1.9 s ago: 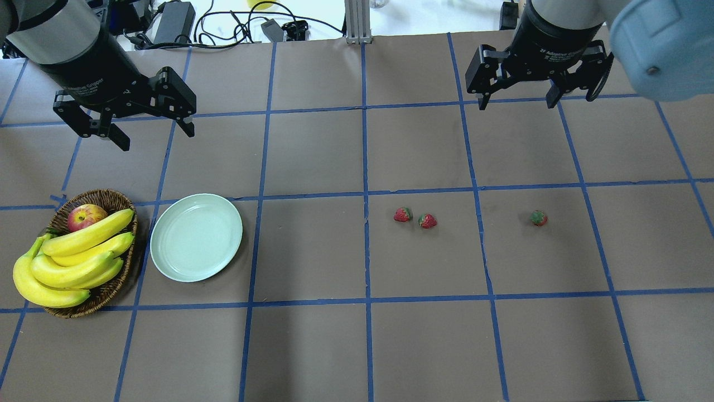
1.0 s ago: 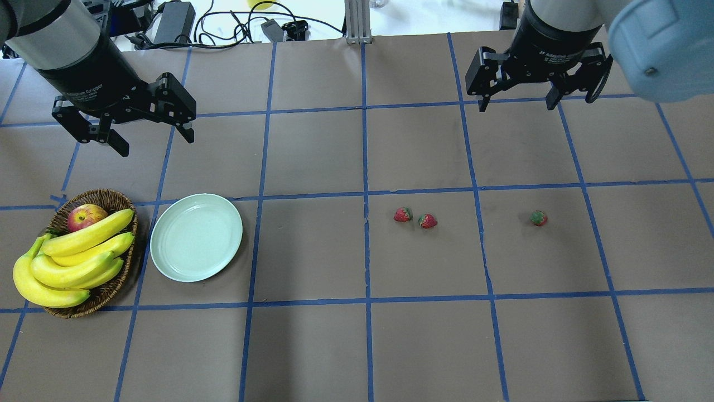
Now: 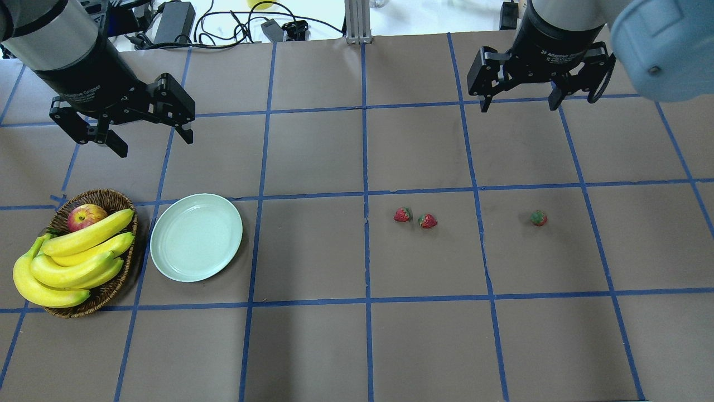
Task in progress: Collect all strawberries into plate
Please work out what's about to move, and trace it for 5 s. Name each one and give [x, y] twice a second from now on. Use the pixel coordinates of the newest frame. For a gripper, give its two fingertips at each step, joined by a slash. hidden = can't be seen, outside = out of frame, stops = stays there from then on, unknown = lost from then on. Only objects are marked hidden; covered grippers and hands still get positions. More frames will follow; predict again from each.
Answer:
red strawberry: [403, 214] [403, 214] [403, 214] [403, 214] [403, 214] [403, 214] [403, 214] [402, 213] [391, 207] [354, 201] [308, 225]
robot's right gripper: [485, 106]/[549, 105] [483, 108]/[545, 106] [458, 124]/[515, 123] [416, 153]/[465, 151] [391, 191]/[433, 192] [381, 210]/[419, 212] [386, 216]/[415, 218] [391, 218]/[409, 219] [389, 212]/[404, 213] [350, 199]/[365, 202] [300, 230]/[314, 233]

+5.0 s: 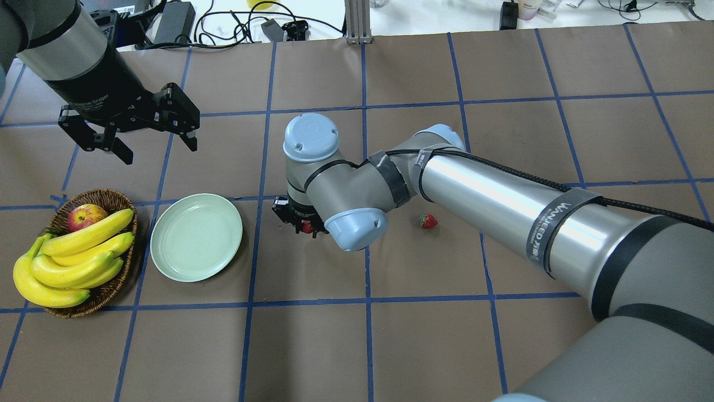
red strawberry: [427, 221] [427, 221] [427, 221] [427, 221] [427, 221] [427, 221] [422, 216] [369, 209] [338, 226] [328, 233] [328, 233]
robot's right gripper: [299, 230]/[314, 234] [291, 238]/[306, 243] [313, 219]/[352, 225] [390, 206]/[433, 205] [416, 216]/[456, 218] [409, 220]/[444, 222] [417, 221]/[434, 222] [361, 209]/[378, 214] [318, 231]/[335, 235] [319, 228]/[349, 234] [374, 195]/[416, 201]

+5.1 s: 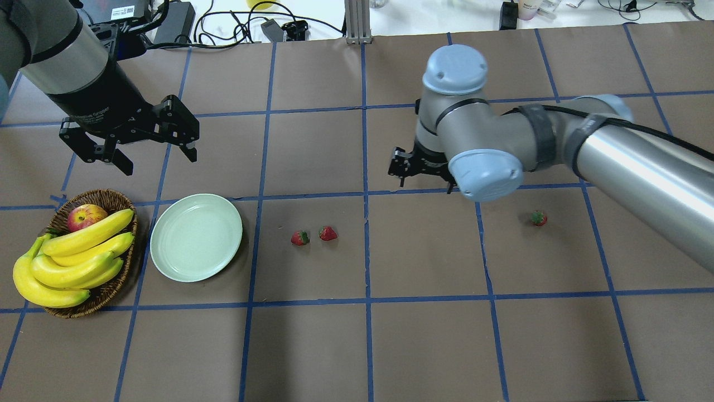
strawberry with green top: [539, 218] [539, 218] [539, 218] [539, 218] [539, 218] [539, 218] [537, 219] [480, 208] [415, 195] [338, 207] [318, 219]
robot's right gripper: [403, 183]/[446, 190] [490, 183]/[532, 185] [511, 209]/[549, 211] [511, 218]/[546, 221] [513, 211]/[549, 213] [517, 216]/[549, 218] [526, 219]/[543, 220] [513, 209]/[528, 210] [413, 194]/[428, 198] [329, 206]/[343, 211] [309, 218]/[326, 223]

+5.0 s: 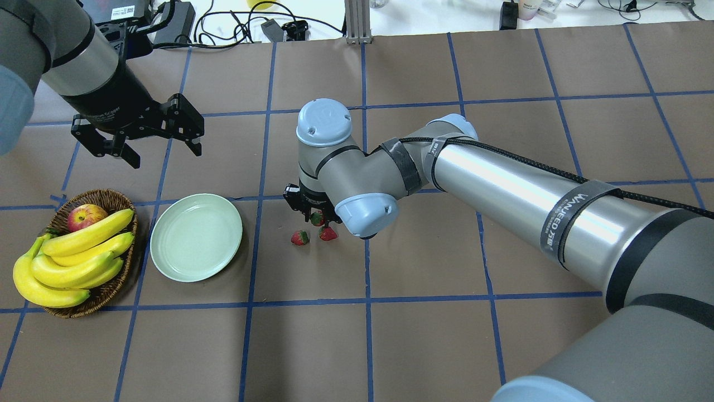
strawberry with green top: [318, 219] [305, 210] [301, 206] [300, 207] [299, 208] [299, 208] [299, 208] hidden hidden hidden hidden
robot's left gripper: [142, 164]/[198, 152] [141, 162]/[197, 150] [139, 156]/[196, 144] [132, 155]/[190, 144] [148, 159]/[205, 151] [172, 170]/[227, 161] [239, 194]/[285, 187] [261, 223]/[302, 219] [267, 235]/[307, 231] [270, 244]/[309, 242] [277, 244]/[314, 241]
robot's right gripper: [309, 218]/[326, 223] [304, 214]/[334, 223] [346, 183]/[386, 190] [406, 151]/[459, 155] [480, 123]/[541, 125] [502, 107]/[569, 109] [494, 108]/[560, 109] stops

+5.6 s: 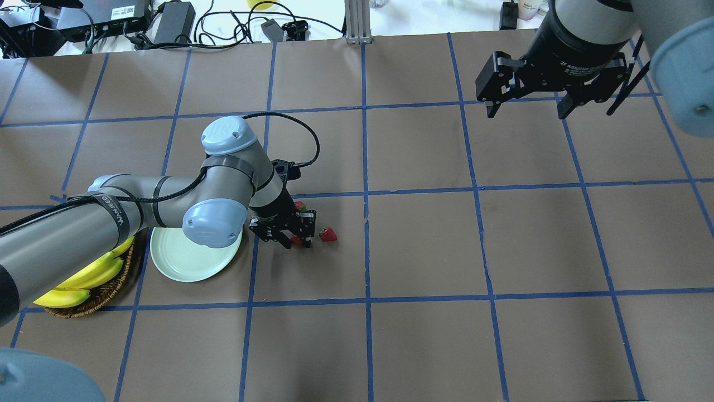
red strawberry: [299, 239] [297, 229] [266, 203] [210, 194] [181, 210] [175, 221] [175, 227] [175, 233] stops
robot's left gripper: [288, 246]/[310, 244] [291, 239]/[307, 237] [274, 206]/[290, 204] [200, 201]/[216, 200] [170, 220]/[186, 218] [169, 228]/[186, 226] [157, 214]/[195, 208] [193, 185]/[232, 177] [242, 178]/[279, 164] [274, 193]/[308, 175] [278, 217]/[312, 197]

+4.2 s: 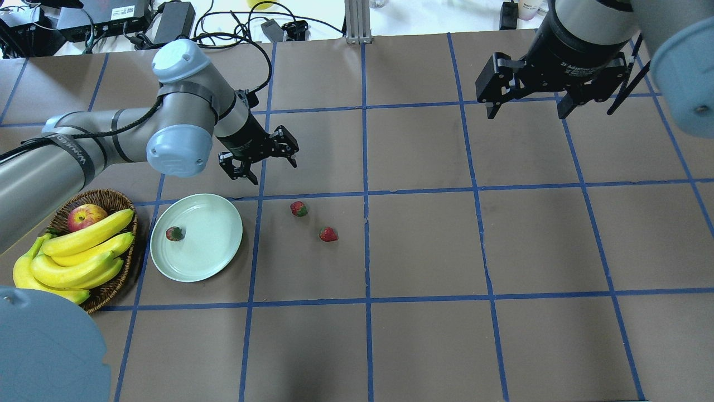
strawberry with green top: [299, 208] [299, 208] [297, 209] [295, 210] [279, 191] [240, 175] [201, 196] [193, 219] [201, 237] [209, 255] [210, 259]
robot's left gripper: [256, 181]/[292, 165] [277, 202]/[311, 183] [279, 220]/[312, 201] [287, 222]/[308, 209] [282, 202]/[295, 195] [233, 182]/[247, 177] [193, 208]/[207, 205] [186, 226]/[201, 223] [173, 222]/[212, 213] [218, 200]/[258, 186] [281, 206]/[320, 190]

